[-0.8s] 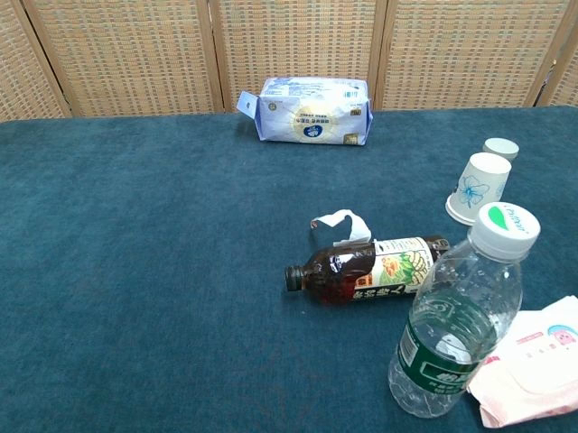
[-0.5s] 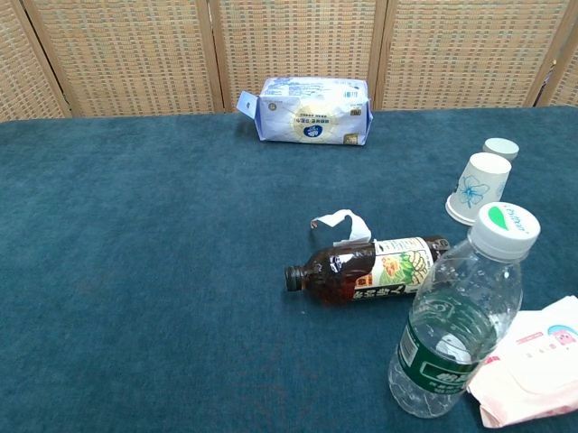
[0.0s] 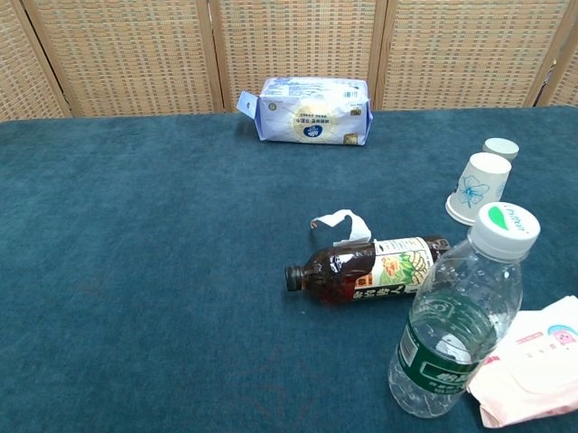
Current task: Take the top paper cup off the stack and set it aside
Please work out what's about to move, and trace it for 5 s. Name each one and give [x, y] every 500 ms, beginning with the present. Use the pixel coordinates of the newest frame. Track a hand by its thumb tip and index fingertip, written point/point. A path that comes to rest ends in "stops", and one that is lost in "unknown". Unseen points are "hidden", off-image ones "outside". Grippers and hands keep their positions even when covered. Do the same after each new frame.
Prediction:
five-fingered robot hand: outside outside [576, 122]/[552, 66] [519, 146]/[485, 96] [490, 166]/[454, 122] [502, 174]/[470, 136] [499, 175]/[471, 142] [501, 180]/[475, 147] stops

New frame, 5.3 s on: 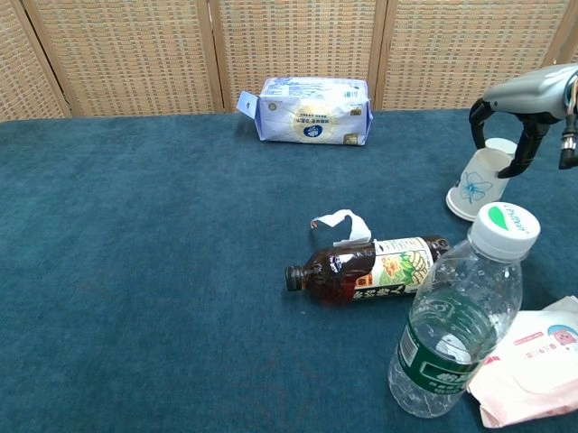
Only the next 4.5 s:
paper cup with blue flower: [480, 183] [483, 159] [491, 159] [501, 157] [513, 142] [538, 101] [572, 122] [576, 175] [576, 219] [576, 225]
paper cup with green flower: [479, 186] [482, 162] [489, 164] [493, 174] [492, 191] stops
five-fingered robot hand: [499, 175]/[480, 147] [502, 149]/[481, 121] [510, 149]/[488, 121] [520, 147]/[497, 120] [532, 131]/[508, 103] [556, 87]/[535, 57] [576, 97]/[574, 67] outside [576, 198]/[576, 159] outside

